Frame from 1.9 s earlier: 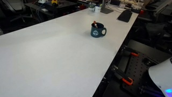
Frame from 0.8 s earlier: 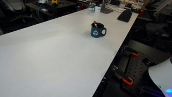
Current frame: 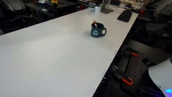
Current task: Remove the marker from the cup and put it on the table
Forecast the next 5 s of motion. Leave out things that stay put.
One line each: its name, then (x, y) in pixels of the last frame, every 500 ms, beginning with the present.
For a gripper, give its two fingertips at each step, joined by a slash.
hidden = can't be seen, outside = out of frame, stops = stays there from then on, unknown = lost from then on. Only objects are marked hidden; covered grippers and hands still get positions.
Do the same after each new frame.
gripper: outside outside outside/(91, 0) (102, 3)/(94, 8) (102, 7)/(94, 12) (104, 8)/(96, 13) (104, 8)/(97, 12) (101, 7)/(93, 10) (101, 8)/(94, 11) (101, 13)/(93, 17) (100, 16)/(93, 20)

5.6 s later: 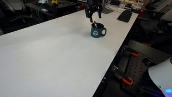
brown and white marker: (97, 28) (97, 28) (98, 27) (98, 26) (97, 23) (97, 21) (99, 23) (101, 28) (103, 33) (102, 36) (101, 38)
gripper: (100, 18)/(92, 22) (99, 21)/(94, 24) (97, 22)/(96, 23) (97, 22)/(96, 23) (95, 16)/(94, 16) (95, 13)/(94, 13) (95, 13)/(94, 14) (98, 21)/(97, 22) (100, 28)/(99, 29) (99, 31)/(99, 33) (98, 33)/(97, 34)

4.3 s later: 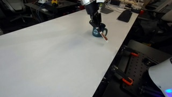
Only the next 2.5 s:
brown and white marker: (103, 36) (102, 37) (101, 38) (101, 38) (101, 38) (100, 40)
gripper: (100, 30)/(99, 31) (98, 32)/(98, 34) (98, 33)/(97, 34) (98, 33)/(97, 34) (98, 32)/(97, 34) (98, 31)/(96, 35)

